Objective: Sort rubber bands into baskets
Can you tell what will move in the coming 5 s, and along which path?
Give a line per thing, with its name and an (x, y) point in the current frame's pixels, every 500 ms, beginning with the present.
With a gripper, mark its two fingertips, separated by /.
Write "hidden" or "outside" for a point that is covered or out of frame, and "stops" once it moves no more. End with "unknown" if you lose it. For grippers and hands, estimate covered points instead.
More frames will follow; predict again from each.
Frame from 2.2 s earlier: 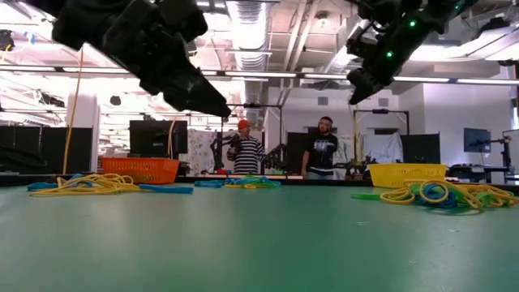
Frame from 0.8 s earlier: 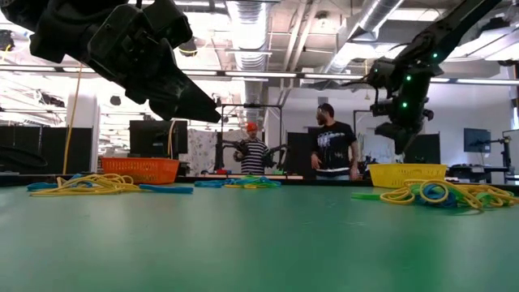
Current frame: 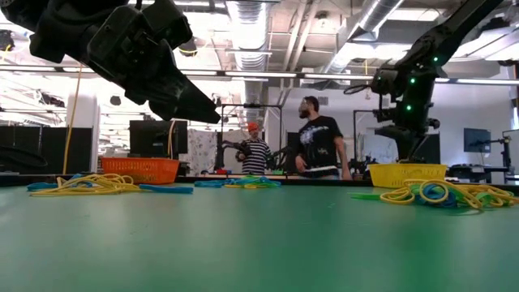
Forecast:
yellow rubber band: (246, 185) (246, 185) (246, 185) (246, 185) (246, 185) (246, 185) (246, 185) (245, 180) (246, 162) (252, 141) (263, 128)
robot's left gripper: (218, 119)/(214, 110) (218, 120)/(214, 110) (217, 128)/(221, 125) (218, 152)/(225, 149) (219, 149)/(223, 148) (225, 177)/(229, 178) (230, 189)/(233, 190) (229, 181)/(229, 181) (237, 132)/(237, 132) (243, 114)/(243, 114) (258, 85)/(258, 85)
robot's right gripper: (402, 162)/(406, 160) (397, 145)/(405, 144) (377, 137)/(384, 139) (339, 111)/(342, 115) (298, 113)/(299, 117) (293, 117)/(291, 120) (293, 113)/(290, 115) (293, 113)/(290, 116) (290, 116)/(291, 115) (276, 96)/(280, 97) (267, 123)/(273, 121)

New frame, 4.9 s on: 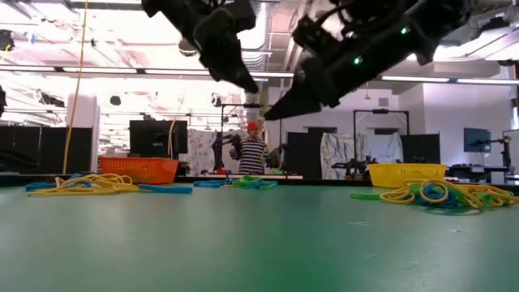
yellow rubber band: (261, 129) (272, 123) (272, 119) (275, 117) (276, 116) (291, 132) (324, 131) (356, 133) (385, 147) (409, 159) hidden
robot's left gripper: (257, 89)/(257, 89) (259, 81)/(259, 81) (263, 73)/(263, 73) (264, 71)/(264, 71) (263, 70)/(263, 70) (251, 84)/(250, 80) (241, 119)/(239, 116) (238, 117)/(234, 109) (237, 105)/(231, 95) stops
robot's right gripper: (266, 120)/(272, 119) (267, 119)/(274, 117) (267, 118)/(271, 117) (267, 118)/(271, 118) (270, 119)/(270, 119) (283, 130)/(283, 130) (318, 117)/(318, 117) (362, 109)/(363, 109) (394, 127)/(394, 127) (404, 154)/(405, 153) (405, 167)/(406, 167)

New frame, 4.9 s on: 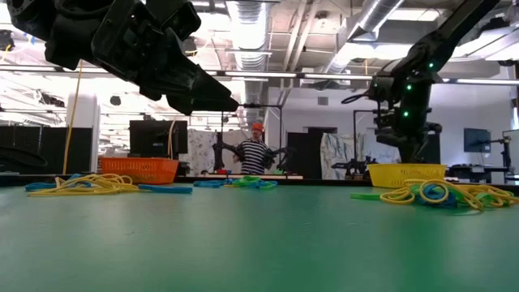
yellow rubber band: (101, 182) (101, 182) (101, 182) (101, 182) (101, 182) (101, 182) (101, 182) (101, 182) (101, 182) (113, 168) (135, 146)
blue rubber band: (79, 182) (79, 182) (79, 182) (79, 182) (79, 182) (79, 182) (79, 182) (79, 182) (79, 182) (81, 181) (94, 177)
robot's left gripper: (236, 107)/(229, 97) (235, 108)/(229, 98) (235, 110)/(228, 101) (235, 110)/(228, 101) (235, 110)/(230, 101) (232, 119)/(229, 114) (174, 129)/(177, 124) (120, 158)/(128, 160) (117, 184)/(123, 189) (140, 175)/(140, 175) (178, 103)/(178, 103)
robot's right gripper: (405, 167)/(406, 167) (403, 168)/(409, 166) (385, 142)/(395, 140) (359, 118)/(366, 119) (356, 114)/(357, 117) (341, 133)/(338, 135) (297, 144)/(296, 143) (294, 148)/(293, 147) (294, 148)/(292, 146) (294, 148)/(293, 147) (275, 125)/(276, 127)

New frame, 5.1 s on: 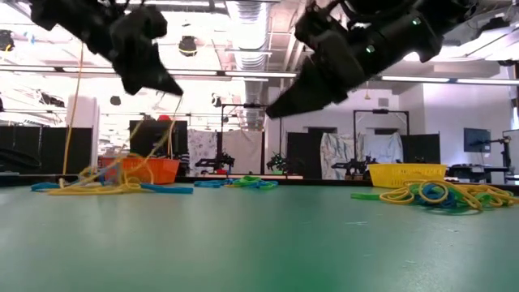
yellow rubber band: (146, 137) (175, 103) (207, 86) (211, 90) (216, 93) (247, 100) (296, 108) (343, 118) (386, 135) (399, 153) (409, 163)
blue rubber band: (104, 173) (146, 186) stops
robot's left gripper: (185, 88)/(185, 88) (202, 45)/(202, 45) (220, 33)/(220, 33) (230, 39)/(230, 39) (231, 37)/(231, 37) (223, 58)/(223, 57) (213, 76)/(212, 67) (223, 105)/(221, 97) (245, 148)/(243, 142) (243, 150)/(241, 144) (242, 151)/(239, 146)
robot's right gripper: (266, 112)/(269, 116) (247, 75)/(252, 83) (230, 71)/(236, 80) (218, 93)/(223, 101) (218, 91)/(221, 95) (226, 114)/(226, 115) (274, 93)/(274, 93) (337, 87)/(337, 87) (373, 107)/(374, 107) (387, 138)/(387, 137) (397, 159)/(400, 158)

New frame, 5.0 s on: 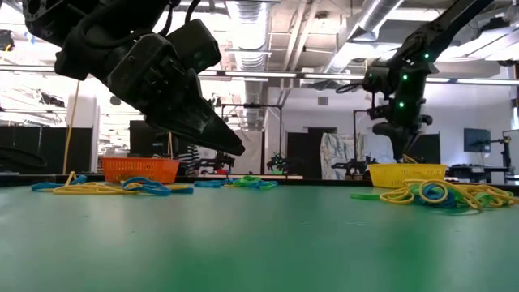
yellow rubber band: (99, 189) (99, 189) (99, 189) (99, 189) (99, 189) (99, 189) (99, 189) (101, 187) (109, 183) (152, 158) (200, 105)
blue rubber band: (146, 186) (146, 186) (146, 186) (146, 186) (146, 186) (146, 186) (146, 186) (146, 186) (148, 185) (164, 177) (208, 189)
robot's left gripper: (242, 151)/(239, 146) (242, 152)/(239, 146) (239, 155)/(237, 152) (211, 125)/(211, 125) (139, 131)/(141, 132) (114, 171)/(120, 171) (122, 187)/(131, 184) (139, 180)/(140, 180) (148, 172)/(148, 172) (190, 115)/(190, 115) (215, 50)/(215, 50)
robot's right gripper: (397, 159)/(400, 158) (394, 148)/(405, 145) (376, 126)/(387, 127) (342, 116)/(349, 121) (314, 101)/(314, 111) (298, 114)/(297, 121) (297, 111)/(296, 118) (297, 110)/(296, 118) (297, 110)/(296, 118) (297, 110)/(296, 118) (292, 96)/(291, 106)

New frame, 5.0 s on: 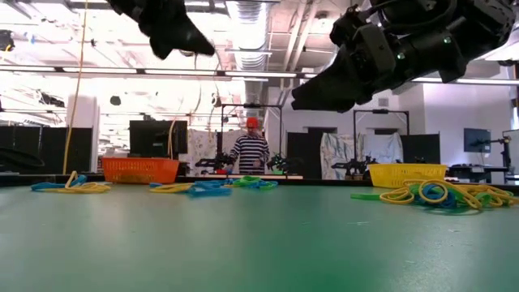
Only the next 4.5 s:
yellow rubber band: (200, 105) (213, 90) (230, 67) (242, 83) (239, 87) (262, 103) (301, 124) (337, 137) (372, 148) (406, 159)
robot's left gripper: (215, 50)/(215, 50) (223, 34)/(223, 34) (239, 3)/(239, 3) (246, 27)/(246, 27) (245, 29)/(245, 29) (233, 59)/(233, 58) (218, 84)/(219, 79) (208, 99)/(207, 90) (195, 105)/(191, 95) (195, 105)/(191, 95)
robot's right gripper: (292, 96)/(291, 106) (286, 63)/(284, 79) (263, 40)/(261, 59) (224, 66)/(227, 82) (228, 85)/(229, 88) (233, 102)/(233, 103) (278, 102)/(278, 102) (338, 105)/(338, 105) (375, 119)/(375, 119) (394, 153)/(394, 153)

